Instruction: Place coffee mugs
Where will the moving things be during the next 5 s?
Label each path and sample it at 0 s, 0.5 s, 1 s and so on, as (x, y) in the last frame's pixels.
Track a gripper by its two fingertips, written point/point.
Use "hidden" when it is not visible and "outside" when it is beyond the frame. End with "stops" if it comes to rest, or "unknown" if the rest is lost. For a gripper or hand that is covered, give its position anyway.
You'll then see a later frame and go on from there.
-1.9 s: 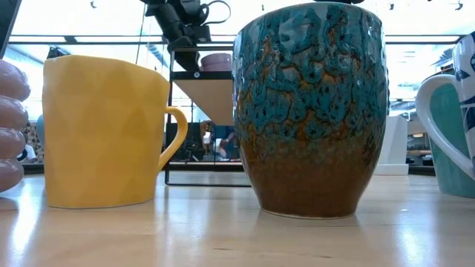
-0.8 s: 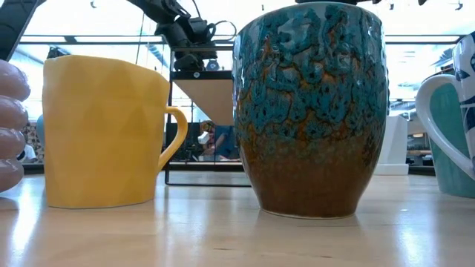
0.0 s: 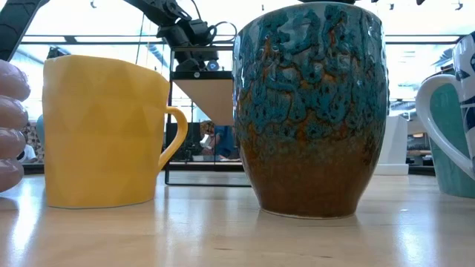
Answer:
robot's left gripper: (209, 96)/(208, 96) (210, 95)/(209, 95) (210, 85)/(209, 85) (210, 77)/(208, 77) (203, 54)/(202, 52) (185, 39)/(184, 34) (157, 68)/(155, 59) (122, 81)/(120, 71) (68, 82)/(67, 67) (63, 103)/(67, 95) (69, 113)/(77, 107)
robot's right gripper: outside outside outside outside outside outside outside outside/(292, 3) outside/(292, 4) outside outside

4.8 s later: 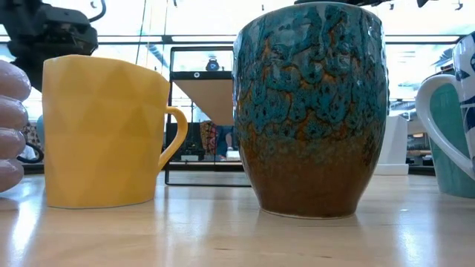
robot's left gripper: (69, 107)/(77, 100) (65, 123)/(73, 119) (67, 135)/(71, 135) (96, 133)/(95, 134) (109, 131)/(107, 132) (116, 129)/(109, 131) (124, 104)/(121, 103) (89, 57)/(90, 43) (5, 49)/(19, 34) (19, 87)/(35, 84) (34, 109)/(45, 108)

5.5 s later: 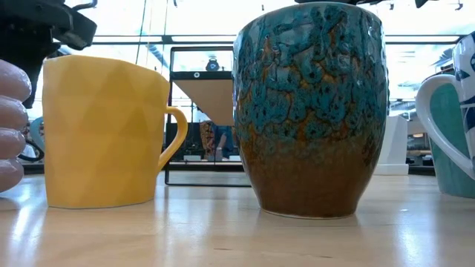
light blue mug: (79, 145) (79, 145) (79, 145) (78, 145) (78, 144) (83, 137) (110, 107) (137, 77) (164, 52) (191, 64) (212, 60)
robot's left gripper: (19, 109)/(28, 108) (38, 118)/(49, 117) (46, 145)/(56, 144) (51, 147)/(54, 147) (46, 146)/(46, 147) (44, 137)/(40, 138) (75, 108)/(72, 106) (116, 57)/(115, 55) (144, 57)/(142, 57) (179, 68)/(178, 67) (195, 71)/(195, 71)
robot's right gripper: outside outside outside outside outside (287, 13)/(285, 21) (298, 22)/(295, 28) (309, 25)/(305, 31) (313, 26)/(309, 33) (302, 0)/(300, 10) outside/(300, 1)

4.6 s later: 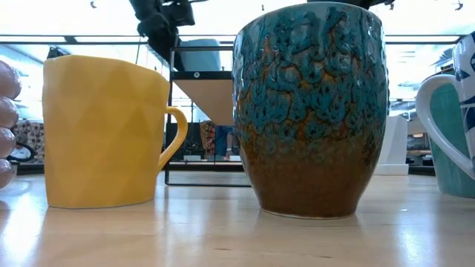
light blue mug: (197, 67) (216, 58) (218, 72) (220, 84) stops
robot's left gripper: (184, 70)/(183, 70) (201, 65)/(200, 65) (206, 77)/(205, 76) (204, 90)/(203, 89) (204, 90)/(204, 89) (208, 88)/(206, 87) (206, 86)/(205, 85) (203, 72)/(202, 71) (196, 44)/(195, 42) (180, 33)/(179, 28) (180, 64)/(178, 58)
robot's right gripper: outside/(299, 7) outside outside/(302, 5) outside/(301, 5) outside/(301, 5) outside/(301, 4) outside/(301, 4) outside/(300, 1) outside/(300, 2) outside/(282, 6) (260, 22)/(261, 30)

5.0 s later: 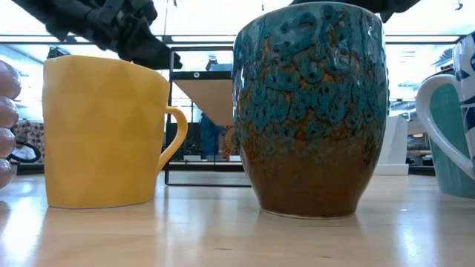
robot's left gripper: (180, 64)/(178, 58) (174, 81)/(172, 76) (178, 80)/(180, 75) (181, 82)/(183, 78) (182, 75)/(183, 69) (175, 63)/(173, 57) (160, 51)/(154, 45) (158, 56)/(153, 51) (158, 55)/(153, 50) (156, 52)/(150, 46) (156, 52)/(151, 46)
robot's right gripper: (260, 22)/(261, 30) (239, 26)/(242, 34) (227, 68)/(232, 72) (227, 70)/(232, 74) (227, 63)/(231, 68) (262, 27)/(263, 33) (305, 1)/(304, 12) outside outside outside/(400, 4) outside/(440, 20)

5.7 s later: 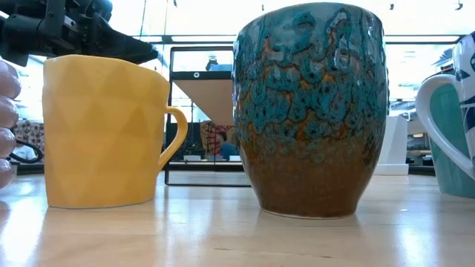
teal green mug: (468, 132) (468, 132) (468, 132) (461, 132) (455, 131) (442, 133) (420, 136) (389, 137) (379, 137) (369, 136) (359, 136)
robot's right gripper: outside outside outside outside outside outside outside/(474, 126) (431, 120)/(429, 120) (413, 123)/(410, 123) (408, 126)/(406, 126) (393, 127)/(391, 127)

